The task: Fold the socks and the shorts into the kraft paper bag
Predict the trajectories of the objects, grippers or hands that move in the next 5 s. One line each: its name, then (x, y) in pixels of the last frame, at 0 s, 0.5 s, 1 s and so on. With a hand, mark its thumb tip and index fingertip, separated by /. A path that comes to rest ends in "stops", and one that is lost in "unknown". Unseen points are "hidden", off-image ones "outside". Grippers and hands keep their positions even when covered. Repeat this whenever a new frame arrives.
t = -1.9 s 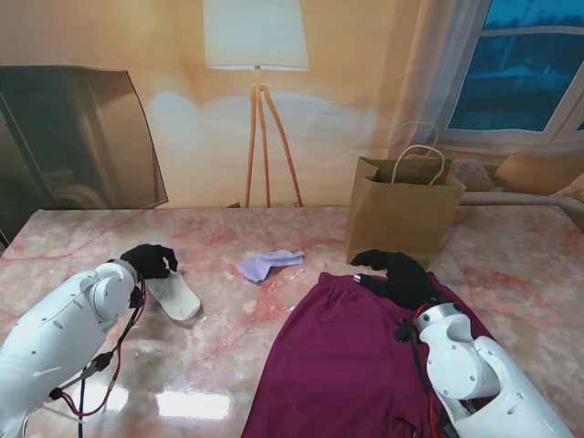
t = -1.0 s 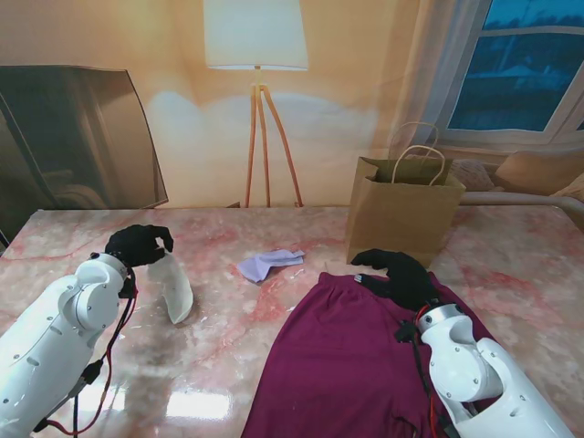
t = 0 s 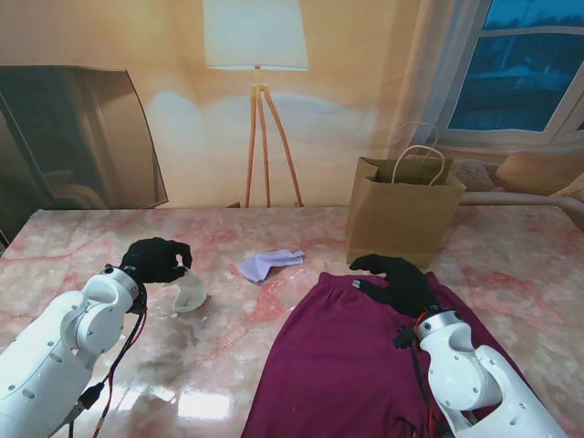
white sock: (187, 289) (190, 294) (190, 296) (191, 294) (189, 295) (192, 302) (193, 307) (191, 307) (188, 305) (205, 300) (253, 288)
left robot hand: (183, 271)/(188, 267) (190, 291)/(194, 287) (195, 303)/(193, 295) (199, 273)/(189, 271) (201, 267)/(189, 281) (199, 288)/(194, 283) (199, 298)/(202, 272) (195, 295)/(200, 268) (189, 295)/(192, 276) (205, 291)/(205, 277) (251, 280)/(250, 265)
right robot hand: (353, 283)/(349, 267) (353, 283)/(349, 268) (353, 282)/(349, 268) (350, 281)/(347, 266) (350, 280)/(347, 266) (349, 281)/(345, 268) (348, 282)/(344, 268) (347, 282)/(343, 269) (346, 283)/(342, 269) (344, 284)/(341, 267) (340, 287)/(340, 260)

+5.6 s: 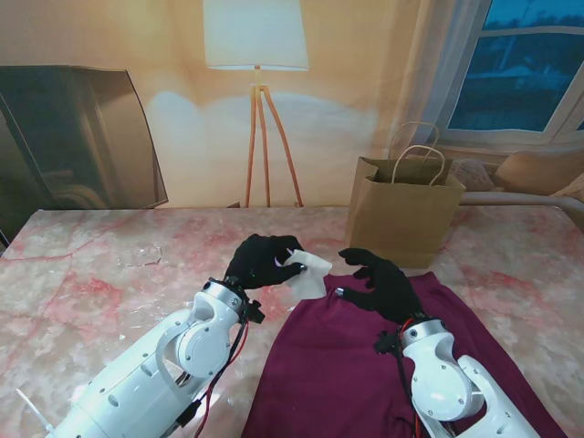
white sock: (308, 274) (326, 274) (336, 277) (338, 277) (375, 267) (442, 241) (477, 208) (480, 174) (471, 158) (454, 150) (437, 159)
left robot hand: (305, 267)/(302, 252) (324, 267)/(322, 251) (333, 272)/(329, 255) (332, 272)/(330, 256) (315, 276)/(319, 255) (289, 281)/(294, 260) (275, 284)/(279, 262) (269, 285)/(272, 263) (267, 286)/(270, 265) (264, 287)/(266, 266) (261, 287)/(264, 267)
right robot hand: (336, 291)/(339, 253) (336, 290)/(341, 247) (332, 284)/(335, 254) (337, 276)/(340, 257) (377, 266)/(376, 247) (443, 238)/(440, 220) (478, 204)/(473, 186) (482, 170)/(480, 153) (473, 154)/(471, 137) (456, 147)/(453, 131) (441, 156)/(437, 139)

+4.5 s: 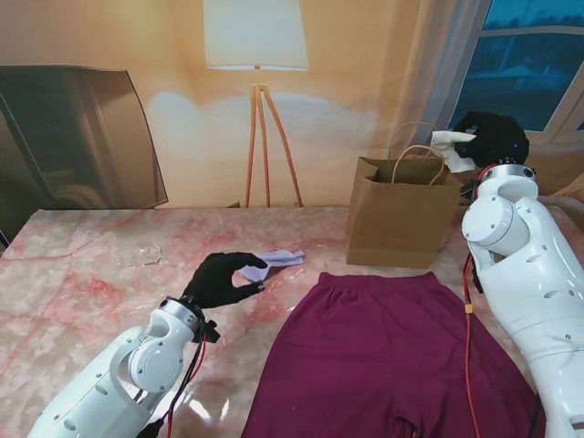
white sock: (454, 150) (437, 160) (427, 171) (426, 172) hidden hidden hidden hidden hidden hidden hidden
lavender sock: (268, 264) (268, 264) (268, 264) (268, 264) (268, 264) (268, 264) (268, 264) (268, 264) (268, 264) (268, 264) (255, 275)
left robot hand: (264, 287)/(266, 266) (261, 287)/(264, 267) (260, 288)/(263, 268) (259, 288)/(262, 268) (259, 288)/(262, 268) (258, 287)/(261, 266) (256, 285)/(259, 265) (251, 281)/(256, 265) (246, 279)/(258, 269) (257, 280)/(259, 274) (249, 287)/(245, 285)
right robot hand: (455, 147)/(453, 130) (441, 156)/(437, 140) (428, 168)/(427, 151) (426, 165)/(424, 151) (429, 164)/(432, 146) (454, 169)/(460, 150) (448, 212)/(449, 188) (409, 251)/(407, 227) (396, 259)/(395, 237) (393, 259)/(391, 238) (391, 259)/(390, 240)

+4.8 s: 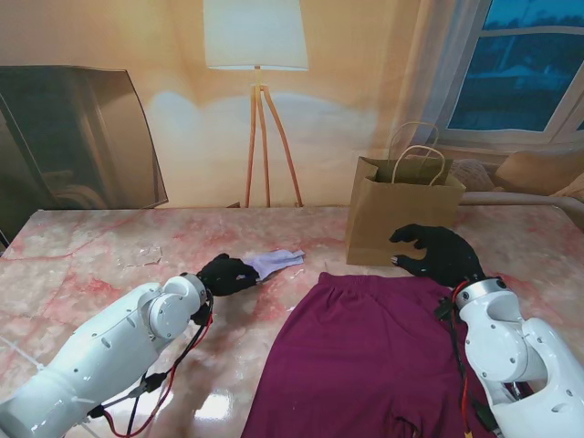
lavender sock: (267, 265) (235, 292) (225, 311) (222, 318) (222, 318) (223, 317) (223, 314) (220, 309) (215, 310) (210, 316) (209, 321)
left robot hand: (258, 281)/(256, 276) (234, 296)/(227, 301) (227, 298)/(221, 297) (246, 303)/(248, 285) (259, 309)/(264, 287) (255, 302)/(259, 290) (247, 290)/(249, 286) (233, 283)/(235, 275) (217, 282)/(220, 276) (201, 302)/(206, 298) (193, 323)/(199, 322)
right robot hand: (392, 259)/(391, 240) (390, 258)/(388, 240) (386, 258)/(384, 239) (388, 259)/(386, 240) (391, 261)/(389, 242) (391, 260)/(389, 243) (390, 259)/(388, 243) (386, 260)/(384, 243) (381, 259)/(379, 244) (374, 259)/(372, 243) (368, 258)/(365, 242)

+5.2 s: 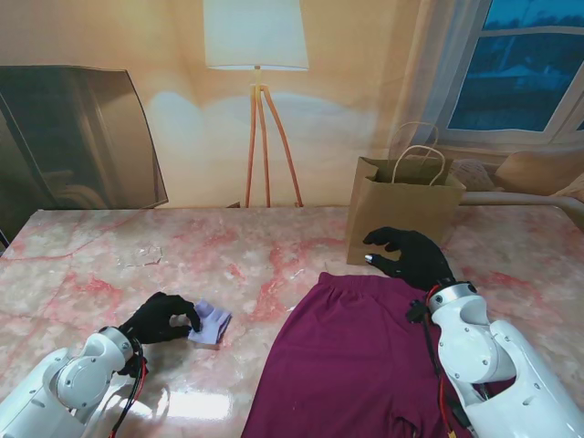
lavender sock: (209, 323) (208, 320) (207, 319) (208, 320) (208, 320) (207, 322) (206, 323) (213, 310) (258, 278) (316, 266) (335, 266)
left robot hand: (192, 329)/(198, 329) (188, 317)/(192, 314) (190, 315)/(195, 303) (194, 321)/(203, 295) (198, 326)/(212, 287) (202, 322)/(210, 295) (206, 319)/(209, 302) (211, 304)/(210, 290) (255, 274)/(251, 259) (313, 261)/(309, 245) (332, 262)/(329, 246)
right robot hand: (366, 257)/(363, 242) (368, 257)/(366, 241) (369, 257)/(367, 242) (370, 259)/(368, 243) (370, 261)/(369, 245) (372, 262)/(370, 245) (373, 263)/(371, 246) (365, 264)/(362, 247) (354, 263)/(352, 244) (363, 268)/(364, 241) (352, 269)/(351, 239)

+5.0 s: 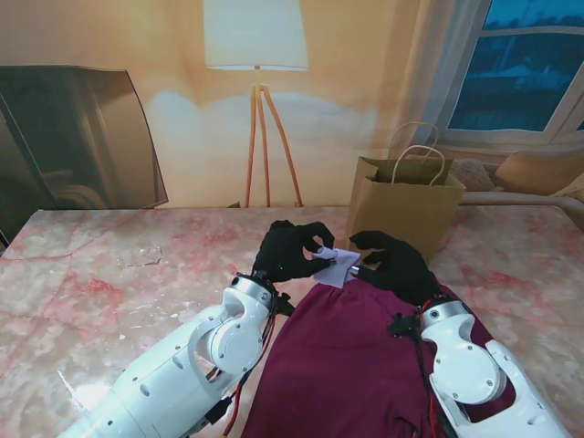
lavender sock: (336, 266) (336, 269) (337, 267) (371, 249) (455, 231) (492, 196) (492, 163) (477, 155) (453, 153) (435, 159) (423, 165)
left robot hand: (333, 262)/(329, 246) (333, 264)/(331, 248) (330, 264)/(331, 248) (310, 270)/(311, 243) (281, 279)/(283, 253) (268, 283)/(269, 258) (263, 281)/(264, 257) (258, 281)/(259, 258) (254, 282)/(254, 260) (251, 283)/(251, 261) (249, 282)/(249, 260)
right robot hand: (351, 269)/(350, 239) (347, 264)/(343, 245) (343, 261)/(339, 247) (378, 243)/(374, 231) (463, 224)/(457, 212) (502, 188)/(495, 175) (500, 155)/(495, 143) (484, 146)/(479, 135) (459, 144)/(454, 133) (441, 150)/(437, 140) (429, 158)/(430, 145)

